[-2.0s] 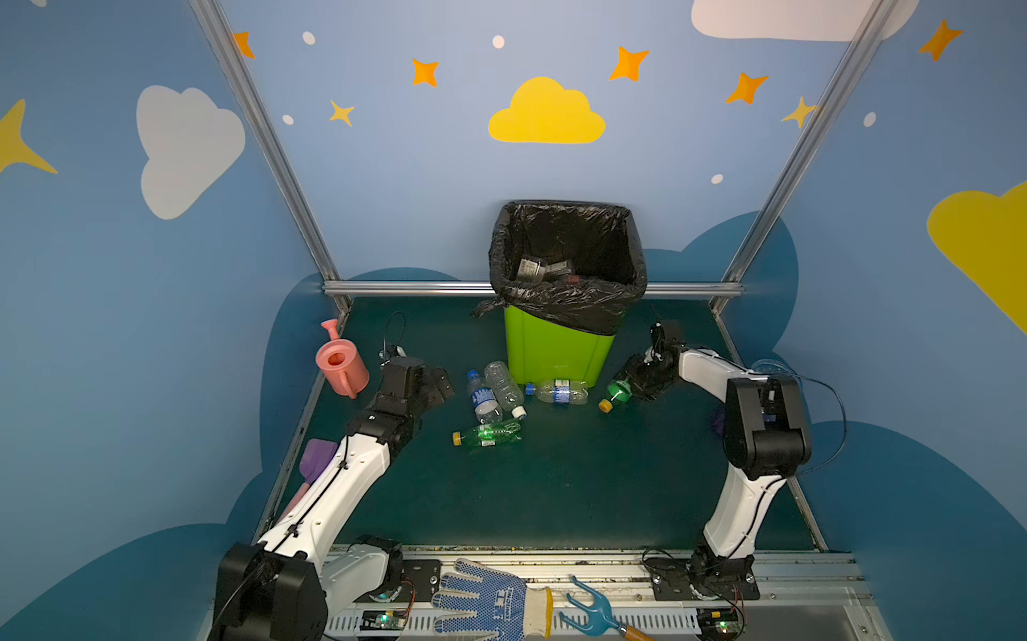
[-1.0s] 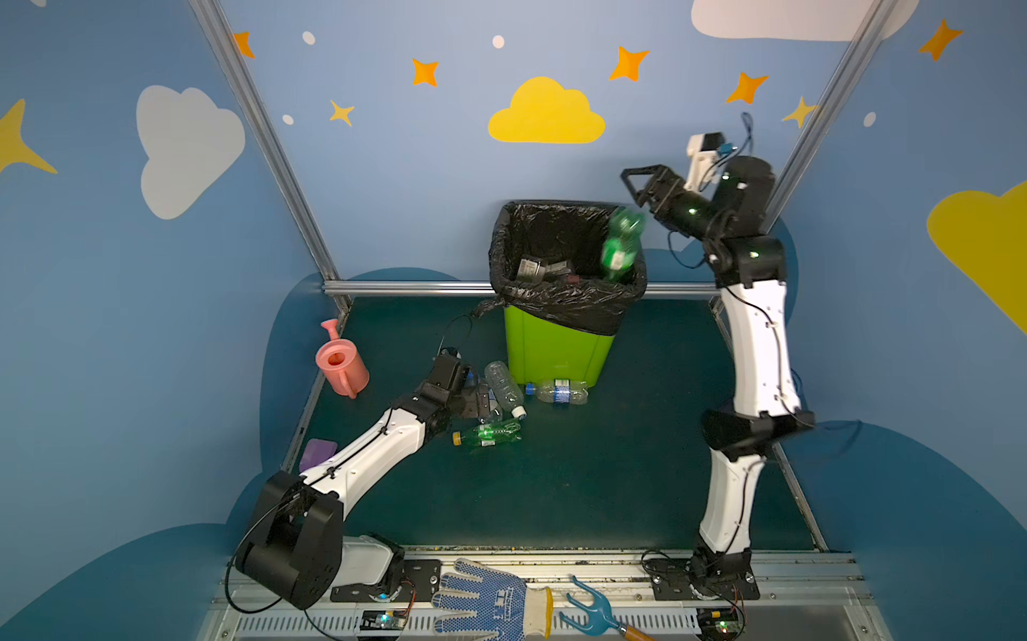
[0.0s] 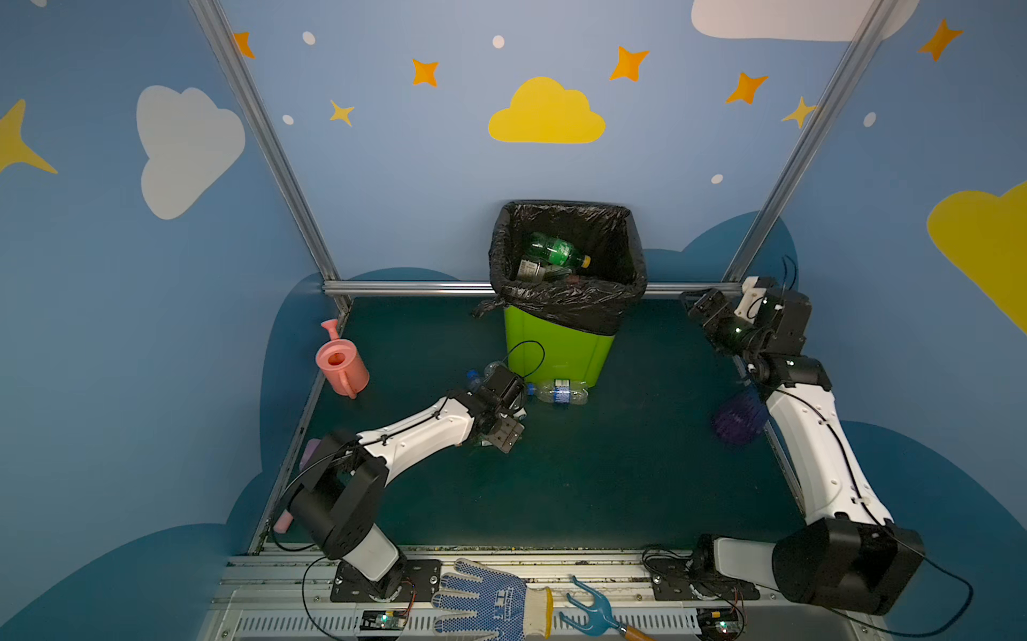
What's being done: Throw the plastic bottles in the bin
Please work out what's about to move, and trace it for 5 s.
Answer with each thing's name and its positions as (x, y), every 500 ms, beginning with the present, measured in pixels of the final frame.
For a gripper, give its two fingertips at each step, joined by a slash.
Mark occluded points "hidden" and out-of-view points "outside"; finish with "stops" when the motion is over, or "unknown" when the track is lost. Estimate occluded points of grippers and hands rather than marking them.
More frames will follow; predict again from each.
green bottle with yellow cap: (489, 434) (489, 445) (494, 445) (501, 404) (494, 332) (546, 286) (599, 240) (595, 263) stops
clear bottle with blue cap: (483, 397) (478, 401) (469, 412) stops
robot's left gripper: (483, 412)/(510, 435) (494, 429)/(510, 449) (500, 433)/(510, 444) (508, 414)/(516, 422) (488, 335)/(500, 343) (479, 186)/(497, 193) (537, 213)/(578, 230) (466, 239)/(516, 254) (404, 348)/(444, 334) (425, 403)/(453, 378) (449, 423)/(469, 401)
robot's right gripper: (681, 296)/(701, 321) (698, 345)/(713, 375) (702, 344)/(714, 375) (702, 346)/(714, 377) (705, 345)/(715, 376) (714, 350)/(723, 382) (717, 360)/(726, 392) (708, 367)/(715, 400) (681, 364)/(691, 394) stops

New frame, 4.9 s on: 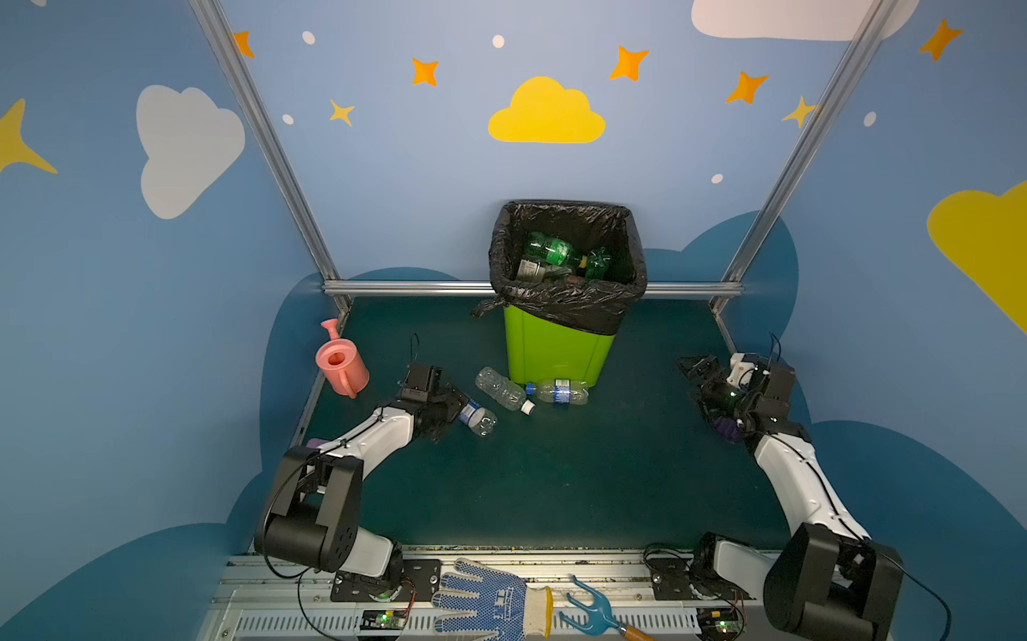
clear bottle with blue cap: (470, 413) (465, 417) (465, 415) (415, 291) hidden hidden hidden hidden hidden hidden hidden
robot's left gripper: (447, 423)/(468, 400) (458, 423)/(476, 403) (463, 418)/(476, 405) (429, 332)/(441, 320) (481, 173)/(504, 165) (495, 216)/(539, 216) (423, 334)/(456, 315) (459, 393)/(481, 372) (482, 394)/(500, 375) (494, 396)/(508, 381) (495, 390)/(506, 378)

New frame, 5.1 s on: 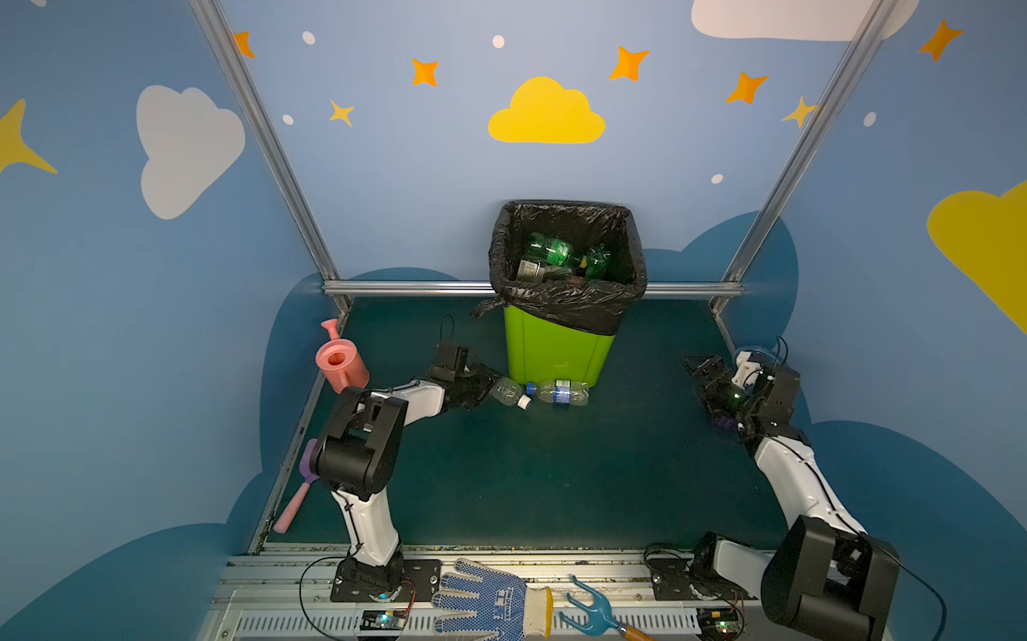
clear bottle with white cap: (499, 386) (417, 250) (541, 234) hidden hidden hidden hidden hidden hidden hidden hidden
purple and blue vase: (740, 393) (740, 393) (740, 389) (735, 386) (690, 397) (679, 396) (685, 398) (690, 396) (700, 391) (713, 384) (724, 375)
robot's left gripper: (490, 388)/(501, 376) (403, 250)/(417, 239) (508, 200)/(539, 193) (460, 222)/(507, 224) (399, 337)/(441, 326) (403, 370)/(440, 355) (400, 372)/(437, 355) (401, 372)/(437, 355) (405, 373)/(440, 356) stops
robot's right gripper: (681, 360)/(691, 388) (682, 357)/(692, 385) (684, 360)/(694, 389) (679, 365)/(689, 393) (606, 387)/(618, 418) (581, 391)/(593, 424) (602, 384)/(615, 418) (624, 375)/(637, 409) (644, 367)/(655, 402) (658, 356)/(667, 391) (675, 336)/(682, 371)

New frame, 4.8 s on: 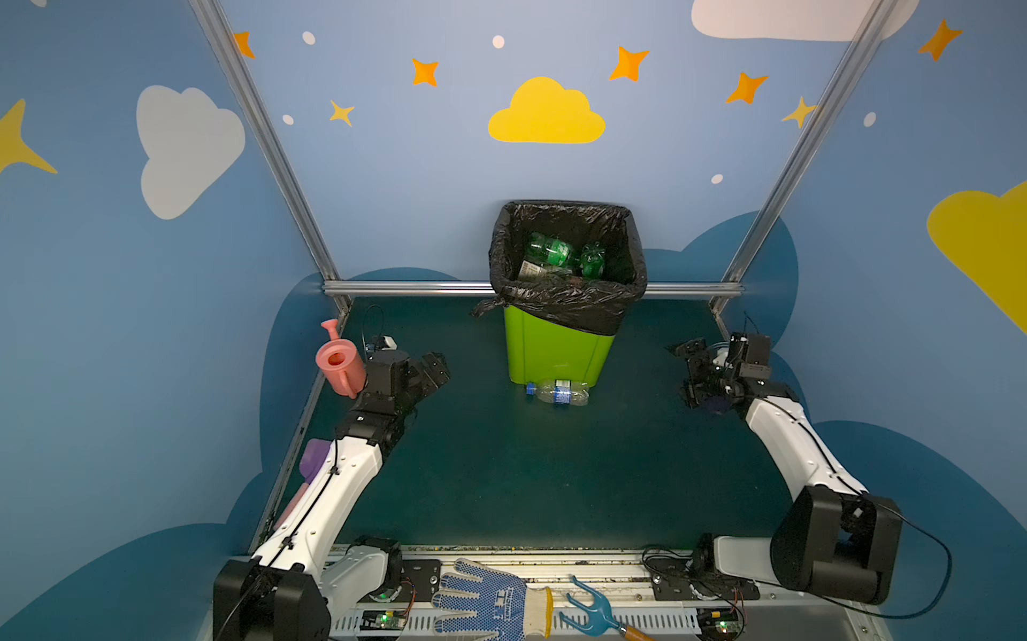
clear bottle with blue cap: (558, 391) (558, 391) (558, 391) (558, 391) (558, 391) (558, 391) (558, 391) (561, 394) (571, 405) (583, 418) (583, 415)
robot's left gripper: (409, 376)/(443, 358) (410, 378)/(444, 360) (411, 379)/(445, 361) (411, 382)/(445, 364) (413, 392)/(446, 374) (414, 400)/(448, 382) stops
robot's right gripper: (667, 347)/(675, 382) (681, 334)/(687, 369) (680, 332)/(686, 368) (647, 353)/(656, 386) (584, 384)/(598, 415) (561, 387)/(574, 418) (560, 381)/(571, 413) (562, 383)/(574, 408) (583, 405)/(597, 430) (585, 412)/(604, 443) (584, 402)/(601, 434)

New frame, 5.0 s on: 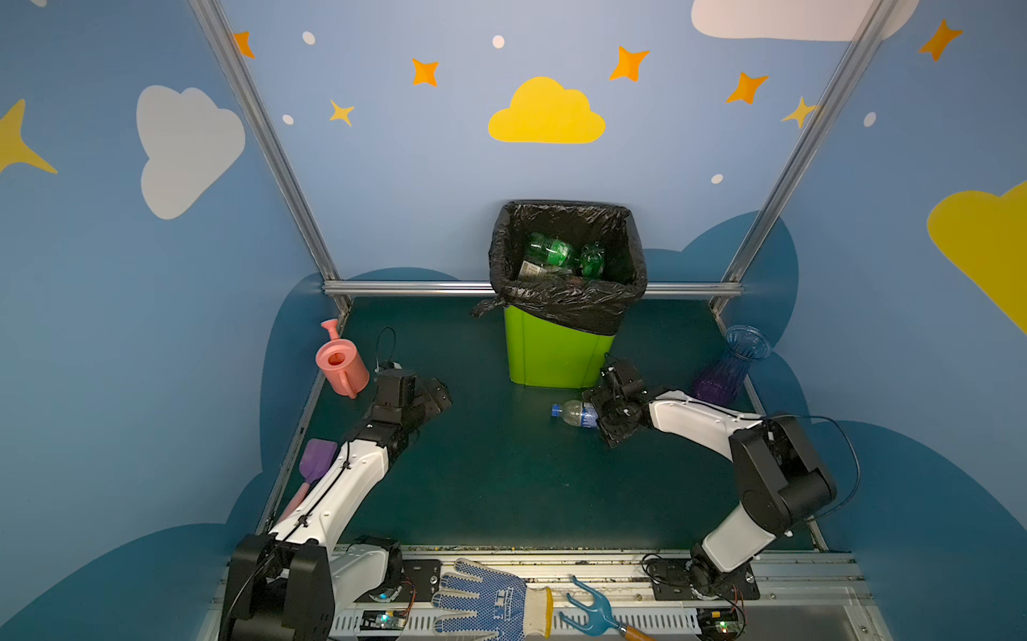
clear bottle with blue cap: (583, 415) (586, 421) (659, 315) (708, 218) (834, 166) (570, 239) hidden hidden hidden hidden hidden
robot's left gripper: (412, 406)/(446, 388) (412, 407)/(445, 389) (408, 408)/(442, 390) (409, 409)/(442, 391) (409, 408)/(443, 390) (411, 404)/(444, 385) (409, 405)/(443, 387) (386, 403)/(423, 384) (349, 420)/(388, 397) (341, 416)/(379, 395) (373, 397)/(411, 387)
robot's right gripper: (584, 402)/(601, 434) (584, 410)/(595, 427) (632, 306)/(646, 316) (737, 182)/(755, 191) (802, 158)/(824, 164) (584, 204)/(613, 214) (718, 177)/(758, 182) (651, 387)/(691, 386) (656, 395)/(694, 397) (649, 391)/(685, 392) (649, 390)/(685, 391)

